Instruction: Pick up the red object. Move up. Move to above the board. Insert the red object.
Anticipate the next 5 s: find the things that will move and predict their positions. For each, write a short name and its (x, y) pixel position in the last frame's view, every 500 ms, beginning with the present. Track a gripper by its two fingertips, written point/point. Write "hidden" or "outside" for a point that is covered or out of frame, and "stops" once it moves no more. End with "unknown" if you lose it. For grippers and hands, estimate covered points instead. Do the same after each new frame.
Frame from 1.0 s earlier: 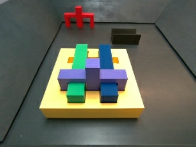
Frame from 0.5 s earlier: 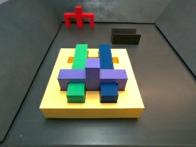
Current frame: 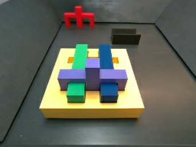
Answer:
red three-pronged block: (79, 17) (79, 17) (79, 17) (79, 17) (79, 17) (78, 17) (77, 17) (77, 17) (77, 17) (76, 6) hidden
robot gripper: outside (70, 4)/(88, 4) (69, 7)/(86, 7) (70, 10)/(87, 10) (70, 11)/(86, 12) (71, 11)/(84, 12) (72, 11)/(82, 11) (73, 11)/(81, 11) (73, 11)/(81, 11) outside outside

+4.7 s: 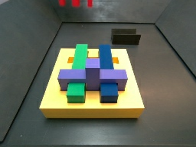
red three-pronged block: (76, 1) hidden hidden hidden (92, 1) (91, 2) (92, 12) (92, 32) (95, 36) (94, 41) (93, 45)
robot gripper: outside outside outside outside outside outside outside (85, 24)/(101, 25) (87, 28)/(103, 28) (87, 33)/(102, 33) (87, 37)/(101, 38)

